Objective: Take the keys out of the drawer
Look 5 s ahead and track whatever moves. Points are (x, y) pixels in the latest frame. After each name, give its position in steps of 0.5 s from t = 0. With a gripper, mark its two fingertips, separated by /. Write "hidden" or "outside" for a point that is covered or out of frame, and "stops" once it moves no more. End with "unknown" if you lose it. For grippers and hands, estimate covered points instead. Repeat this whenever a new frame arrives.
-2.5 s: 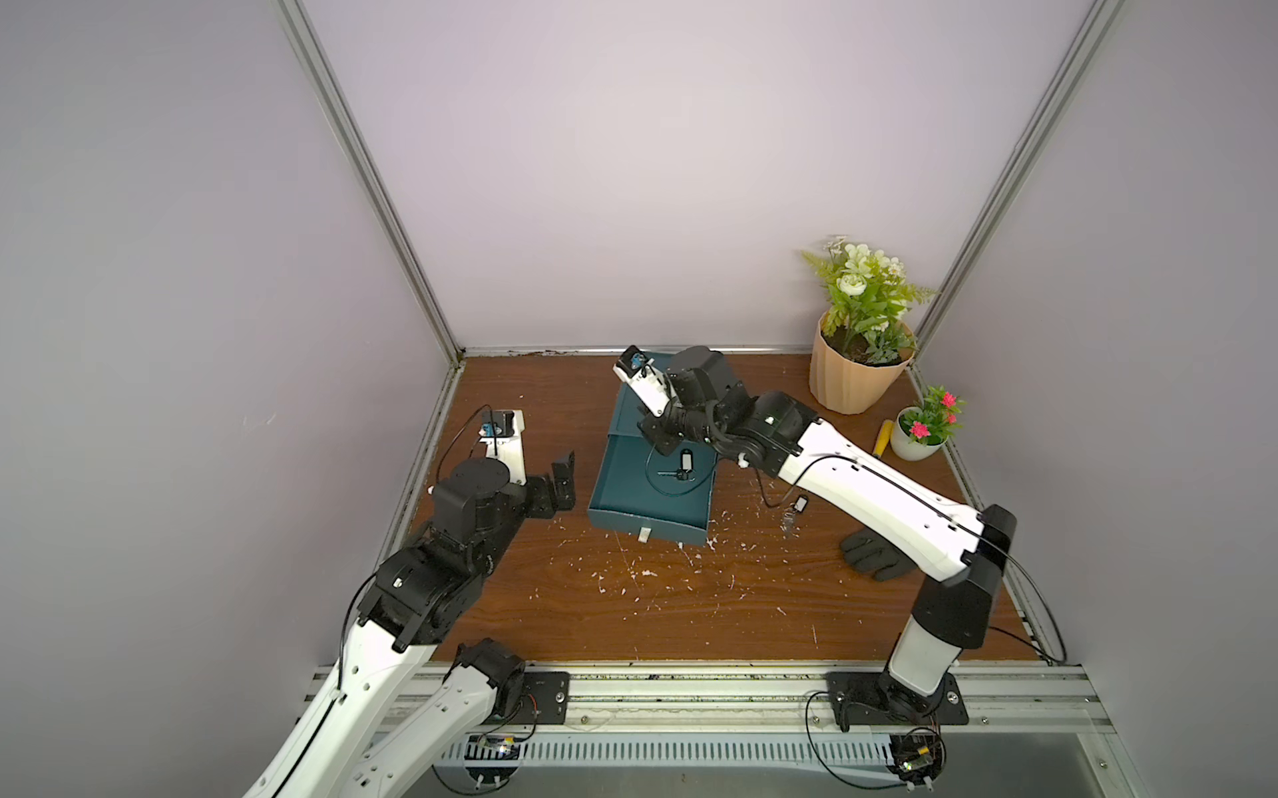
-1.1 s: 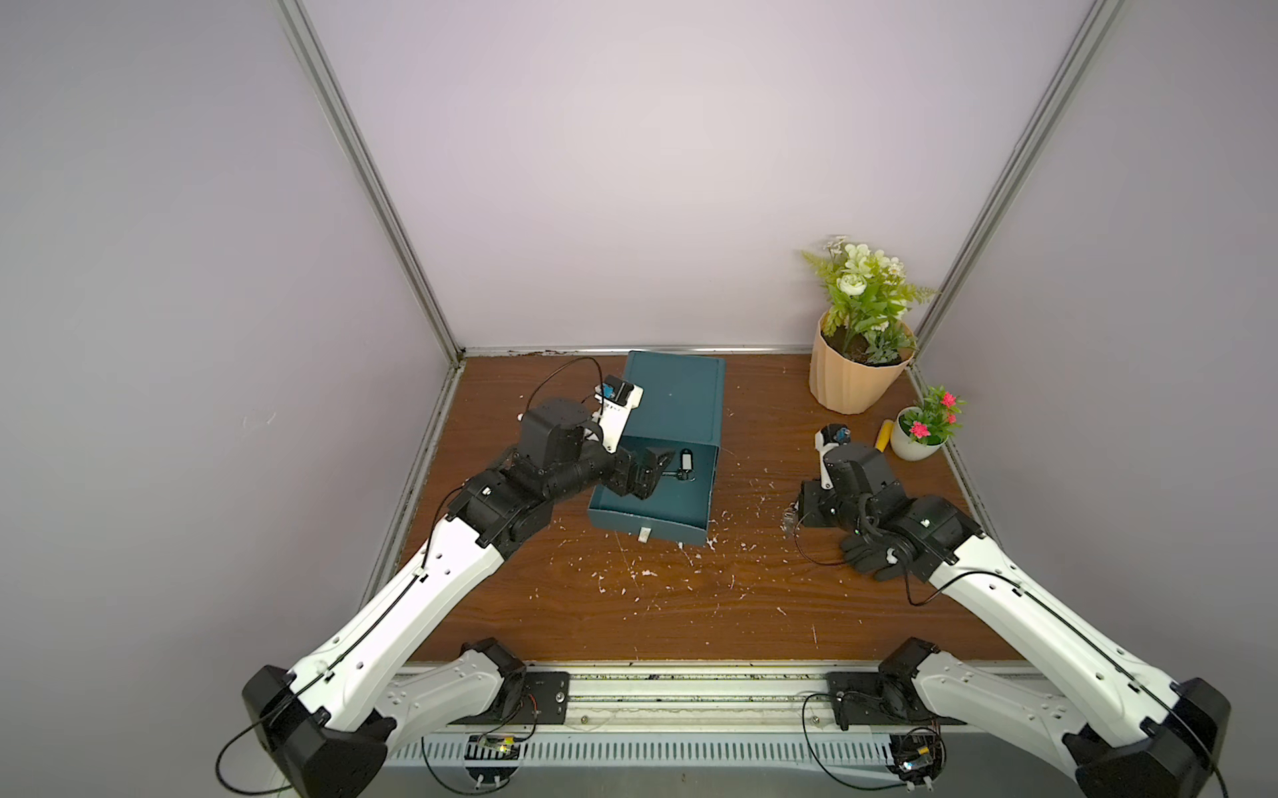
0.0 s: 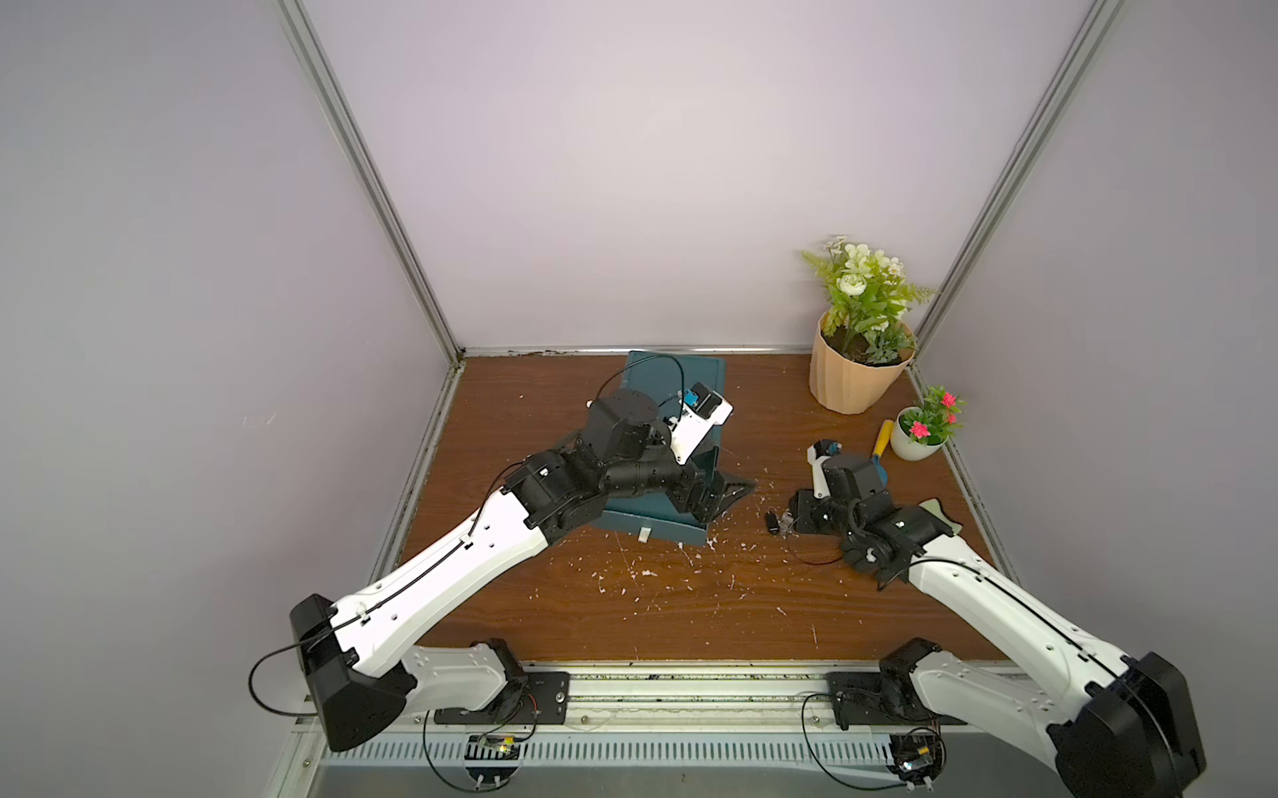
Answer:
left gripper: (757, 485)/(727, 483) (709, 499)/(677, 501) (653, 495)/(623, 513) (624, 503)/(598, 523) (601, 509)/(577, 531) (601, 511)/(575, 531) (603, 503)/(577, 527) stops
right gripper: (791, 507)/(795, 529) (731, 445)/(745, 463) (665, 461)/(687, 479) (663, 477)/(684, 487) (659, 493)/(677, 495) (657, 491)/(673, 495) (661, 497)/(673, 499) (660, 492)/(672, 494) (649, 490)/(661, 493) (631, 488)/(645, 494) (621, 487)/(635, 495)

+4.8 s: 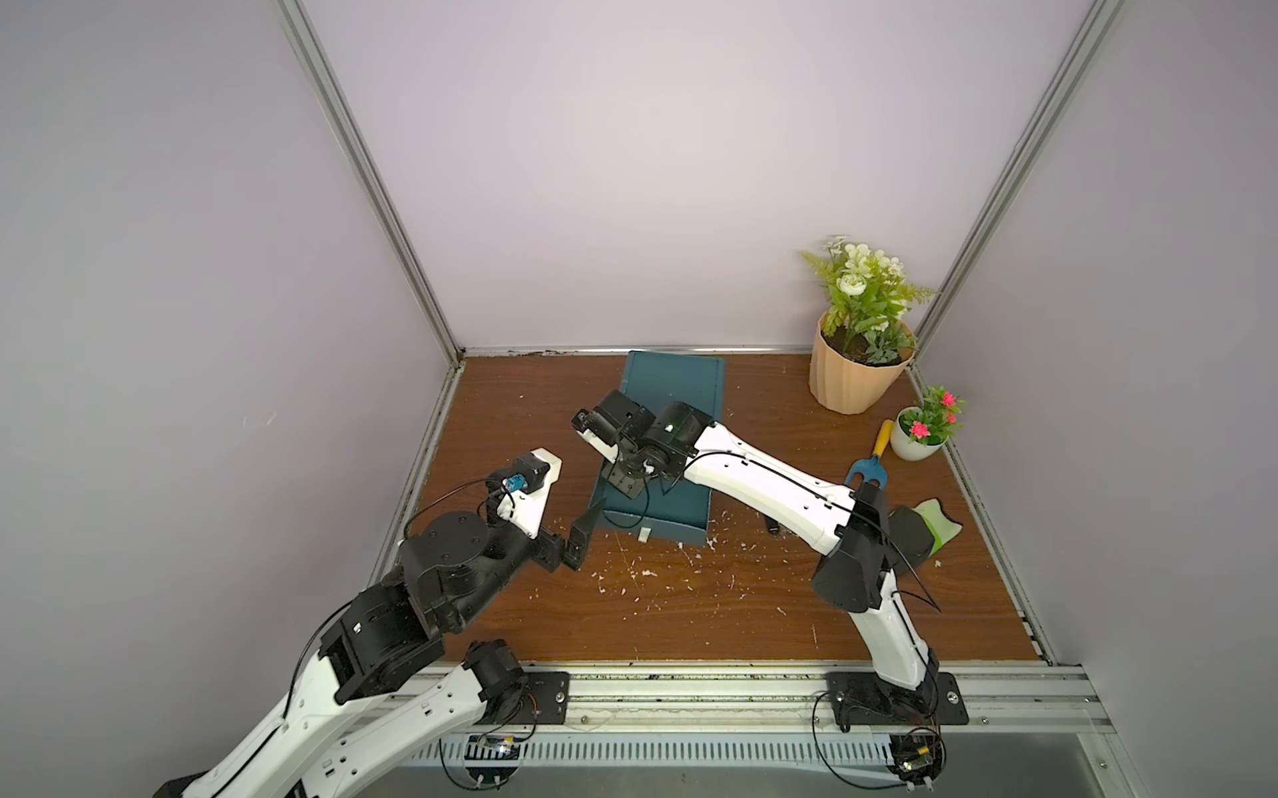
keys with black and white tag: hidden hidden hidden hidden hidden (633, 493) hidden hidden hidden (709, 427) (755, 444)
left gripper: (605, 499)/(579, 523) (607, 498)/(581, 522) (611, 497)/(585, 521) (611, 497)/(585, 521) (611, 496)/(585, 521) (611, 495)/(585, 521) (611, 495)/(585, 520) (611, 495)/(585, 519) (617, 490)/(592, 514) (651, 482)/(625, 502) (704, 464)/(679, 475)
right gripper: (621, 487)/(635, 495) (623, 492)/(637, 499) (631, 493)/(645, 500) (637, 482)/(651, 490) (637, 485)/(650, 493) (638, 490)/(647, 496) (640, 485)/(646, 489) (641, 475)/(647, 479) (655, 462)/(661, 466) (693, 441)/(698, 446) (761, 445)/(765, 451)

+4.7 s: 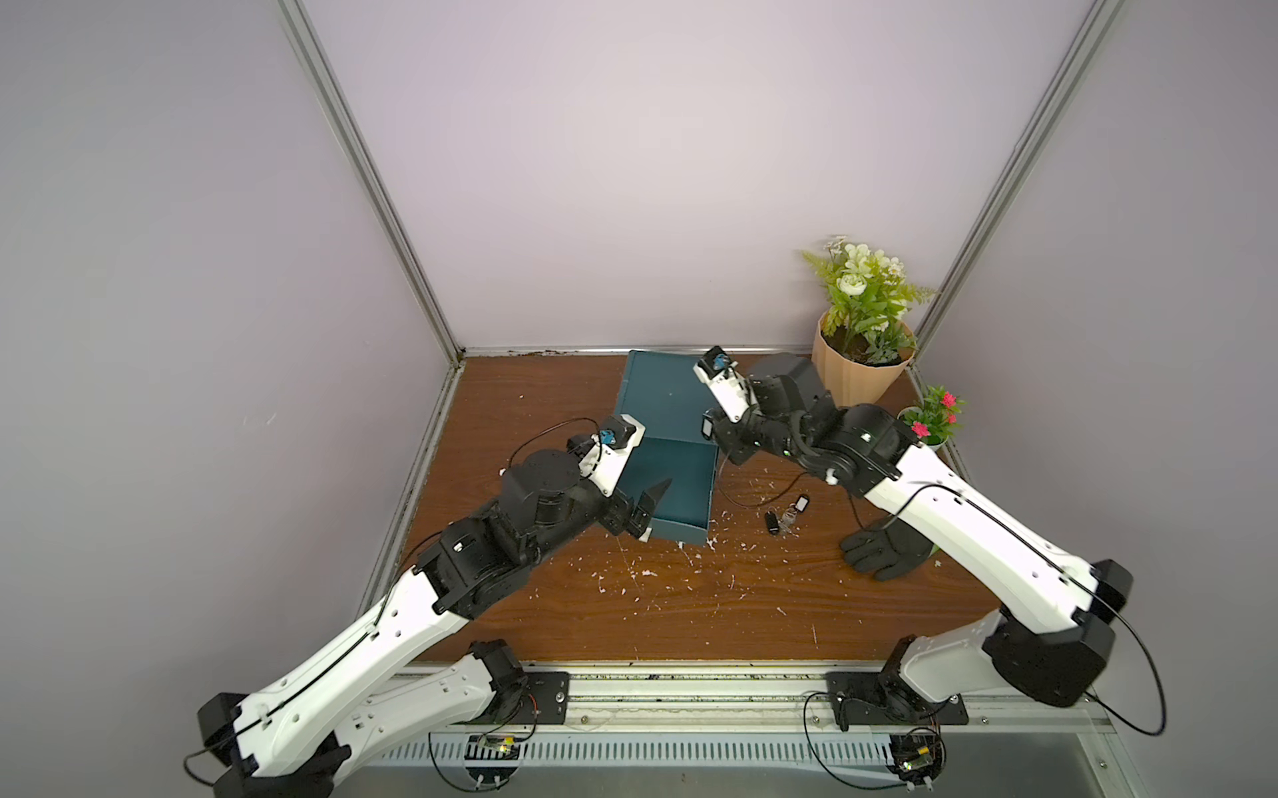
teal drawer with pull tab: (653, 489) (653, 489) (653, 489) (653, 489) (653, 489) (653, 489) (653, 489) (653, 489) (657, 472) (661, 445) (664, 424)
keys with black and white tag: (709, 427) (786, 455) (787, 483) (782, 507) (773, 509) (765, 503) stops
left gripper: (669, 479)/(643, 497) (727, 455)/(703, 461) (742, 450)/(718, 453) (752, 449)/(728, 448) (747, 461)/(721, 459) (682, 477)/(661, 478) (649, 516)/(629, 515) (651, 535)/(635, 532) (663, 518)/(650, 516) (675, 490)/(662, 492) (679, 474)/(665, 473)
right gripper: (715, 431)/(719, 437) (792, 455)/(796, 461) (791, 481)/(795, 487) (784, 503)/(788, 509) (779, 501)/(783, 513) (764, 420)/(772, 435) (724, 389)/(733, 401) (703, 392)/(711, 401) (702, 401)/(709, 409) (702, 410)/(708, 418) (701, 416)/(707, 423)

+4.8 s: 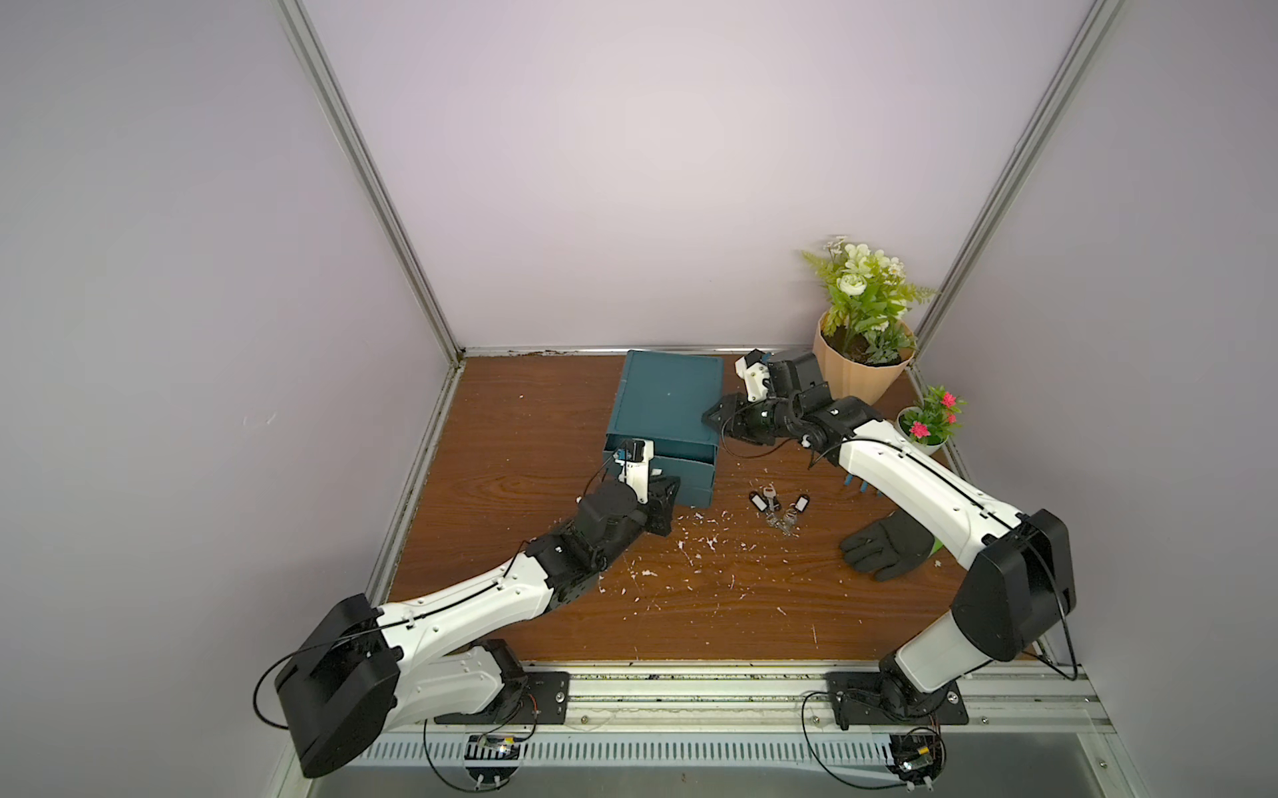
teal drawer with pull tab: (663, 441) (663, 441) (663, 441) (663, 441) (663, 441) (663, 441) (661, 444) (654, 451) (648, 461) (644, 470) (642, 480)
left gripper: (681, 477)/(665, 477) (677, 469)/(665, 467) (679, 459)/(669, 461) (662, 472)/(648, 474) (651, 482)/(634, 484) (661, 477)/(646, 477) (662, 477)/(653, 477) (649, 489)/(641, 487) (641, 500)/(633, 498) (635, 513)/(627, 511) (634, 525)/(626, 523)

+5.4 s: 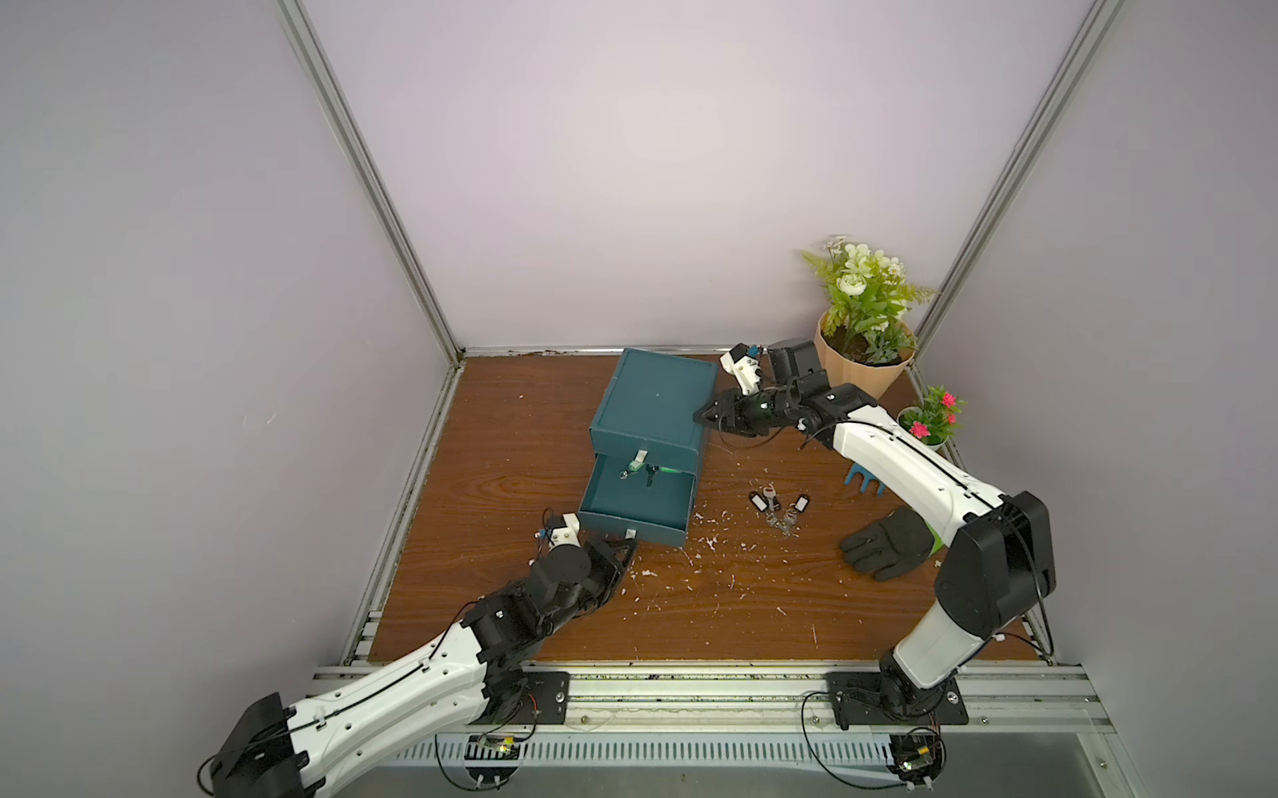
left gripper: (635, 539)/(627, 537) (635, 555)/(627, 553) (635, 561)/(627, 559) (629, 553)/(610, 548) (609, 511)/(589, 508) (586, 467)/(569, 467) (570, 484)/(552, 481) (563, 493)/(545, 489) stops
right gripper: (693, 415)/(699, 421) (693, 413)/(699, 419) (691, 411)/(697, 417) (688, 397)/(695, 404) (679, 388)/(687, 397) (665, 421)/(676, 430) (665, 492)/(681, 498) (663, 517)/(680, 520) (659, 510)/(676, 513) (656, 504)/(672, 506) (653, 498)/(668, 500)

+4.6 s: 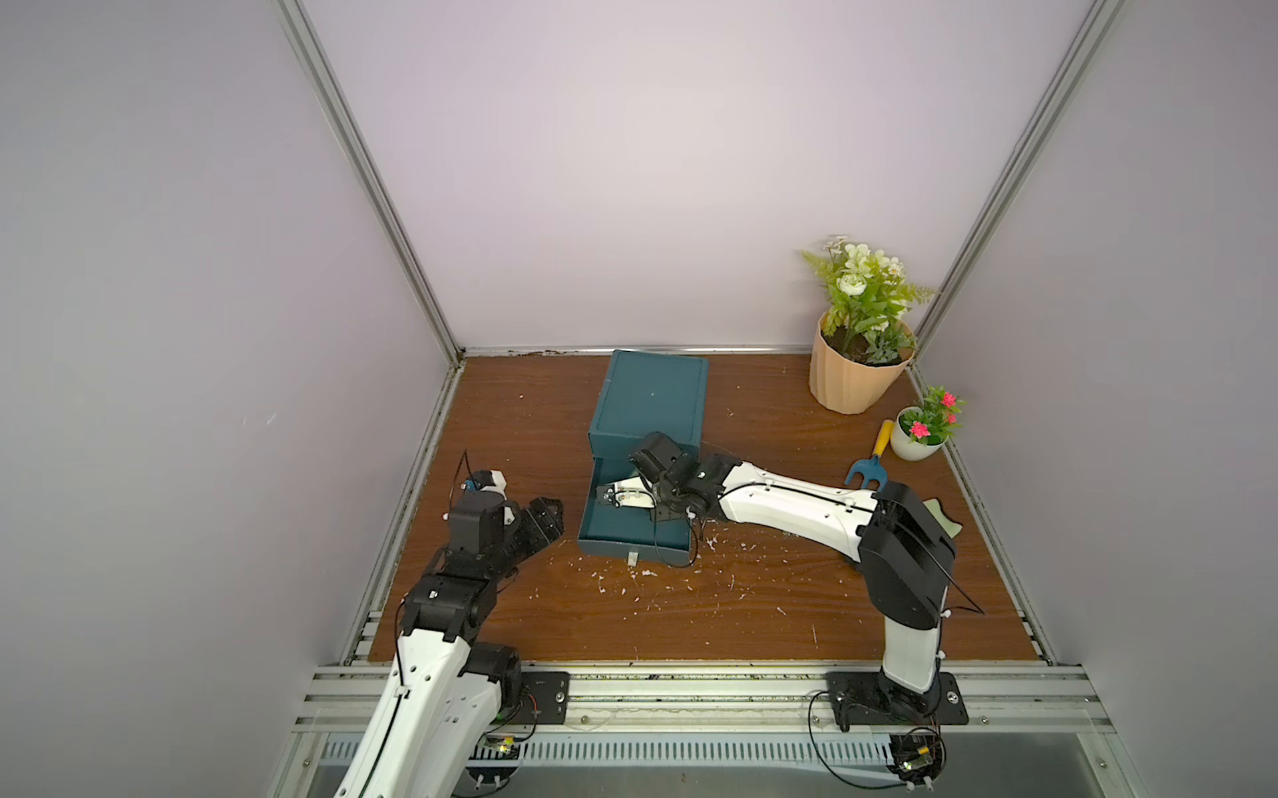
left gripper: (561, 503)/(543, 499) (561, 499)/(543, 495) (567, 495)/(549, 489) (567, 493)/(549, 489) (567, 491)/(549, 487) (567, 485)/(549, 481) (565, 487)/(547, 483) (565, 486)/(547, 482) (563, 481)/(547, 478) (594, 450)/(577, 451) (648, 430)/(629, 434)
right gripper: (655, 503)/(671, 505) (653, 497)/(667, 499) (659, 493)/(667, 495) (659, 493)/(666, 495) (661, 497)/(671, 499) (663, 507)/(679, 509) (659, 497)/(673, 499) (661, 496)/(667, 498) (664, 494)/(670, 496) (701, 492)/(707, 494) (750, 498)/(756, 500)

